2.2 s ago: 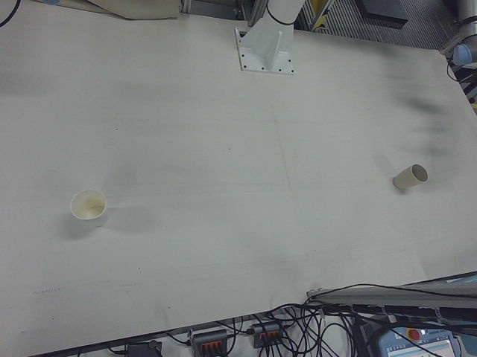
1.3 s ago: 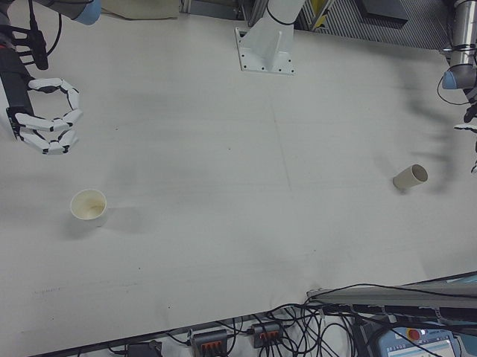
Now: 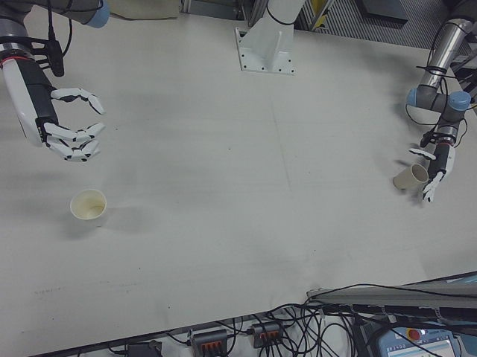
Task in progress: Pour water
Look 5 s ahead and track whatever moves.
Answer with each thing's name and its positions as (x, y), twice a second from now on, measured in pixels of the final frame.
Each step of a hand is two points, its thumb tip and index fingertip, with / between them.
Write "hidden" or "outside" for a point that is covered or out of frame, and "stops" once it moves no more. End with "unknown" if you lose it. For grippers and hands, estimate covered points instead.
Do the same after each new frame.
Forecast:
beige paper cup: (410, 177) (410, 177) (410, 177) (410, 177) (411, 176) (416, 176) (419, 175) (421, 175) (420, 174) stops
left robot hand: (103, 113)/(104, 125) (100, 113)/(102, 129) (98, 114)/(100, 132) (98, 113)/(100, 132) (97, 112)/(99, 132) (94, 113)/(96, 135) (79, 124)/(74, 156) (54, 141)/(39, 190) (69, 153)/(51, 206) (86, 165)/(66, 222) (92, 171)/(71, 228)
right robot hand: (409, 150)/(423, 193) (406, 155)/(421, 196) (403, 160)/(418, 197) (402, 160)/(413, 190) (401, 161)/(409, 182) (403, 168)/(410, 180) (406, 171)/(413, 180) (408, 170)/(416, 180) (406, 169)/(415, 179) stops

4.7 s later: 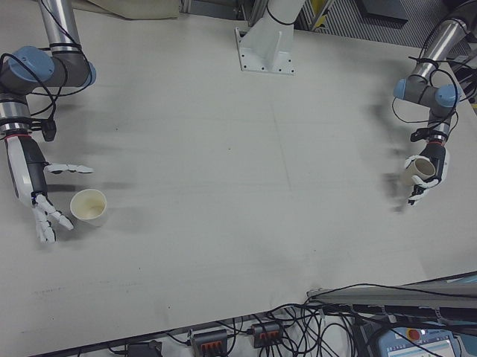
white paper cup: (89, 208) (89, 208) (89, 208) (92, 205) (95, 203) (97, 196) (95, 180) (93, 163) (188, 118) (289, 72) (351, 51)
beige paper cup: (417, 172) (417, 172) (417, 172) (417, 172) (417, 172) (414, 171) (402, 167) (390, 163) (369, 156) (348, 148) (334, 144)
left robot hand: (93, 170)/(72, 228) (90, 172)/(70, 227) (88, 173)/(68, 226) (94, 181)/(84, 222) (101, 189)/(101, 217) (105, 191)/(114, 210) (103, 177)/(112, 195) (101, 163)/(111, 179) (192, 120)/(206, 137) (288, 75)/(307, 92) (346, 56)/(367, 72)
right robot hand: (405, 167)/(413, 177) (404, 167)/(413, 177) (404, 167)/(413, 176) (403, 167)/(413, 176) (403, 167)/(413, 176) (399, 166)/(409, 175) (388, 161)/(397, 171) (376, 156)/(384, 167) (356, 149)/(362, 159) (336, 141)/(340, 150) (323, 136)/(325, 145)

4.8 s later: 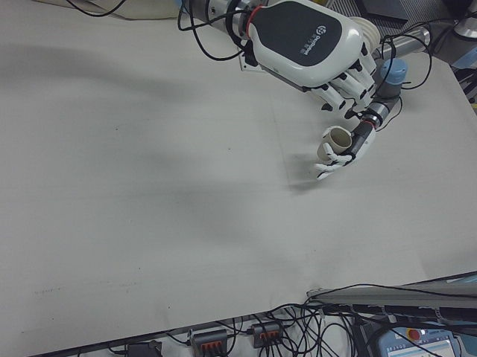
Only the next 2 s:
white paper cup: (355, 42) (343, 69) (332, 96) (271, 99) (236, 99)
beige paper cup: (334, 144) (334, 144) (333, 144) (343, 147) (350, 150)
left robot hand: (350, 46)/(372, 63) (339, 73)/(358, 89) (328, 100)/(344, 114) (268, 105)/(284, 122) (233, 106)/(249, 126)
right robot hand: (323, 136)/(325, 145) (322, 136)/(325, 145) (322, 137)/(326, 146) (333, 140)/(336, 149) (339, 141)/(342, 151)

